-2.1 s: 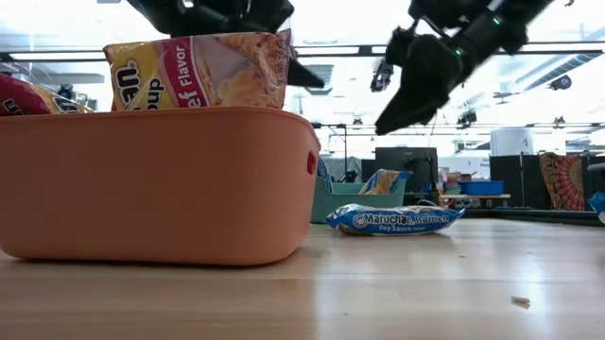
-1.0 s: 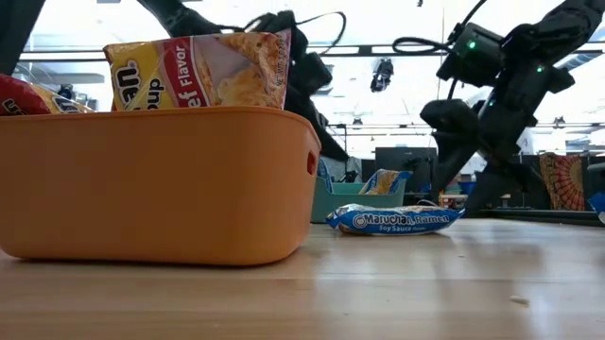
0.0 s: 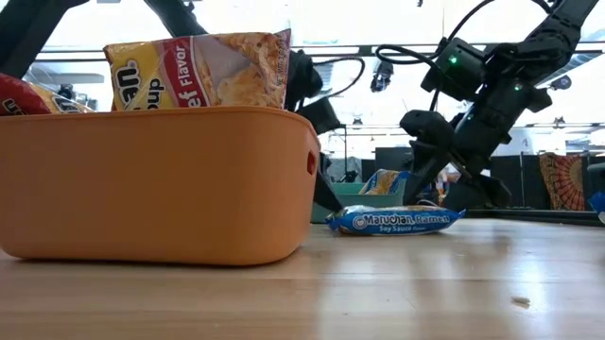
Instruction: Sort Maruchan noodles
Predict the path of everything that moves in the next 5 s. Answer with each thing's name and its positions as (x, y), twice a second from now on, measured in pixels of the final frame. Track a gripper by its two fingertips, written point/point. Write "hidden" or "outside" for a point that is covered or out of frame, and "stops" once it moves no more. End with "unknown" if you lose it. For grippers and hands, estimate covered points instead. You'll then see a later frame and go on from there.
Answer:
blue Maruchan soy sauce ramen packet: (396, 220) (390, 214) (384, 208) (378, 202) (383, 172) (379, 153) (363, 151) (349, 157) (344, 174) (340, 178) (336, 178)
robot's left gripper: (344, 200)/(344, 200) (342, 219)/(342, 219) (342, 226)/(342, 226) (339, 219)/(339, 219) (327, 159)/(327, 159) (300, 67)/(300, 67) (267, 29)/(267, 29) (255, 18)/(255, 18) stops
robot's right gripper: (407, 201)/(431, 223) (400, 207)/(425, 229) (362, 176)/(375, 203) (367, 188)/(370, 194) (364, 150)/(364, 151) (384, 120)/(384, 120) (367, 103)/(368, 104) (339, 146)/(339, 147) (332, 163)/(333, 164) (319, 156)/(328, 161) (298, 145)/(308, 152)

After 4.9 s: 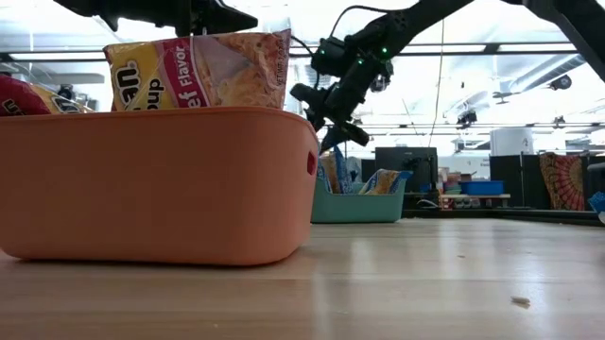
robot's left gripper: (256, 20)/(256, 20) (256, 19)/(256, 19) (248, 53)/(248, 53) (238, 69)/(238, 69) (134, 115)/(134, 115) (81, 147)/(84, 144) (50, 185)/(54, 182) (56, 212)/(62, 207) (82, 210)/(84, 207) (121, 185)/(121, 185) (53, 204)/(53, 204)
robot's right gripper: (304, 149)/(314, 156) (306, 119)/(314, 126) (310, 92)/(312, 98) (352, 62)/(352, 67) (372, 52)/(371, 56) stops

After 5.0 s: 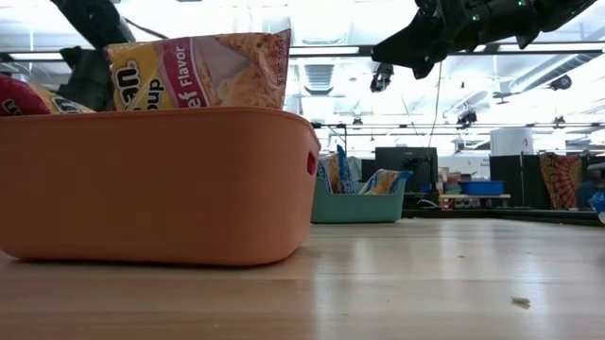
robot's left gripper: (53, 204)/(53, 204) (161, 169)/(161, 169) (161, 172)/(169, 170) (131, 195)/(160, 197) (135, 215)/(158, 224) (141, 213)/(149, 216) (187, 161)/(188, 161) (231, 124)/(233, 123) (218, 156)/(220, 155) (212, 175)/(215, 173) (205, 154)/(215, 150)

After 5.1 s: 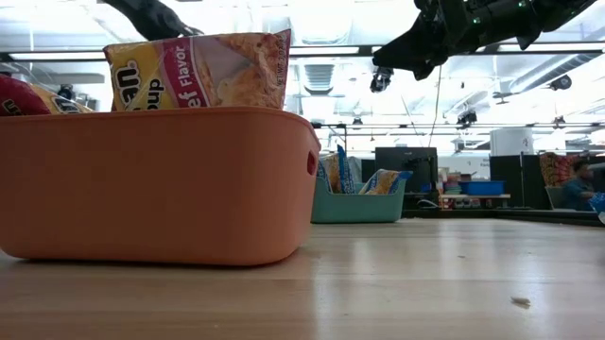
blue Maruchan soy sauce ramen packet: (600, 208) (600, 208) (600, 208) (600, 208) (600, 208) (600, 208) (600, 209) (599, 212) (586, 213) (546, 219) (544, 220)
robot's left gripper: (211, 147)/(221, 143) (204, 167)/(208, 167) (212, 160)/(214, 160) (220, 91)/(220, 90) (229, 59)/(229, 57) (230, 64)/(229, 62) (230, 65)/(230, 62) (235, 66)/(235, 63) (245, 87)/(245, 84) (252, 81)/(252, 79) (253, 85)/(253, 82)
robot's right gripper: (374, 56)/(372, 60) (373, 56)/(372, 60) (374, 55)/(372, 59) (397, 53)/(395, 57) (411, 54)/(409, 65) (603, 95)/outside outside (468, 158)/(468, 156) outside (526, 192)/(528, 192) (488, 131)/(494, 137)

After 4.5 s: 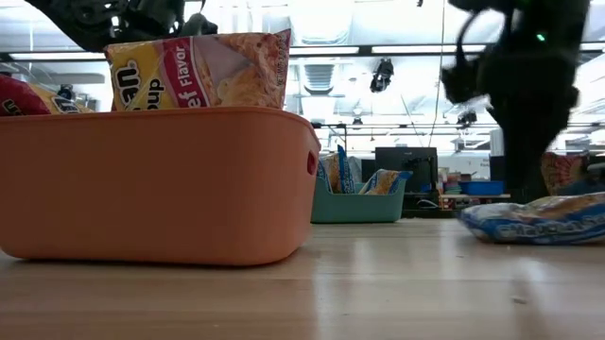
blue Maruchan soy sauce ramen packet: (546, 219) (544, 220) (542, 219) (541, 216) (539, 213) (489, 167) (406, 93) (374, 96) (372, 149) (367, 170) (366, 173)
robot's left gripper: (252, 81)/(252, 79) (253, 85)/(253, 82) (254, 83)/(254, 80) (254, 82)/(254, 80) (255, 79)/(255, 76) (256, 75)/(256, 72) (259, 34)/(259, 31) (251, 28)/(252, 26) stops
robot's right gripper: (526, 192)/(528, 192) (488, 131)/(494, 137) (501, 139)/(505, 149) (527, 179)/(514, 186) (520, 230)/(516, 237) (497, 206)/(497, 208) (393, 81)/(394, 82) (375, 79)/(377, 79) (366, 137)/(368, 137) (354, 159)/(356, 158) (353, 164)/(354, 163)

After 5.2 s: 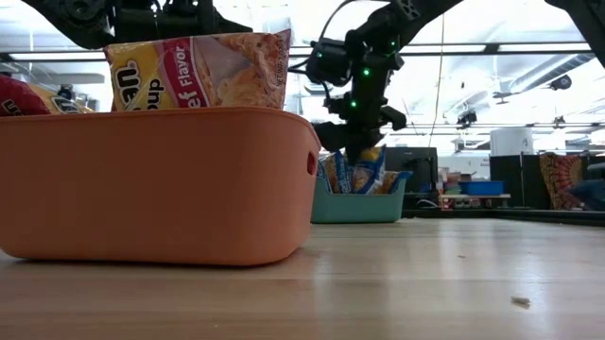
robot's left gripper: (250, 31)/(250, 29) (250, 31)/(250, 29) (250, 31)/(250, 29) (250, 31)/(251, 30) (250, 32)/(251, 31) (253, 73)/(253, 71) (222, 51)/(221, 49) (186, 36)/(184, 34) (157, 44)/(154, 42) (142, 46)/(139, 43) (147, 59)/(143, 56)
robot's right gripper: (353, 165)/(355, 164) (348, 152)/(358, 148) (358, 160)/(358, 160) (363, 187)/(363, 187) (352, 141)/(352, 141) (359, 121)/(359, 121) (414, 94)/(414, 94) (455, 52)/(455, 52) (473, 62)/(473, 62) (476, 67)/(476, 67) (474, 73)/(474, 73)

